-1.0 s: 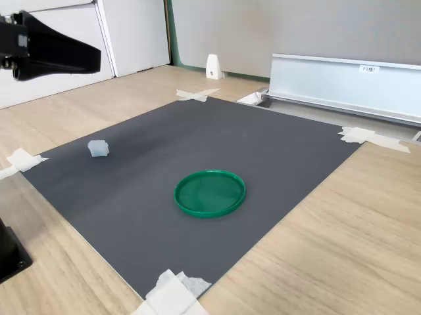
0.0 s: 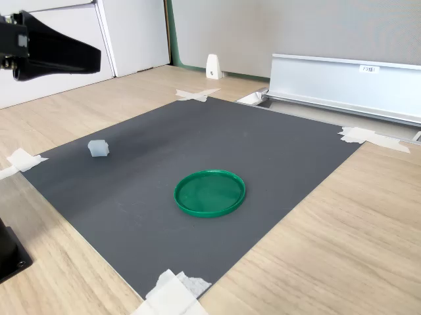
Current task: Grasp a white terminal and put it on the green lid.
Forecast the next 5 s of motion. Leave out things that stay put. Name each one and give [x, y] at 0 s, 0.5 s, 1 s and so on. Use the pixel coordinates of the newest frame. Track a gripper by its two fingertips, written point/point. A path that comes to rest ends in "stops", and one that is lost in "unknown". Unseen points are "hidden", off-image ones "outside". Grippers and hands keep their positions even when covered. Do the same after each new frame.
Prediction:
black robot gripper: [100, 62]/[99, 60] [100, 35]/[99, 34] [100, 8]/[99, 7] outside [58, 33]/[69, 32] [54, 61]/[81, 58] [49, 89]/[93, 85] [66, 127]/[110, 123] [74, 137]/[116, 133] [74, 152]/[116, 146] [81, 154]/[116, 150]

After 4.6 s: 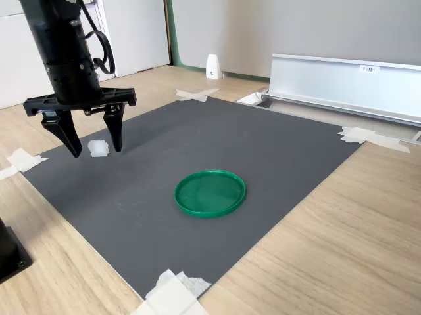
white terminal: [99, 148] [100, 148] [100, 148] [113, 111] [168, 62] [199, 106] [198, 173] [215, 186] [217, 189] stops
black robot gripper: [77, 156]/[118, 151] [82, 153]/[115, 150] [87, 151]/[111, 148] [101, 112]/[122, 109] [155, 65]/[179, 59] [184, 109]/[213, 105] [183, 177]/[212, 174] [199, 178]/[230, 172] [194, 122]/[241, 110] outside [102, 16]/[101, 14]

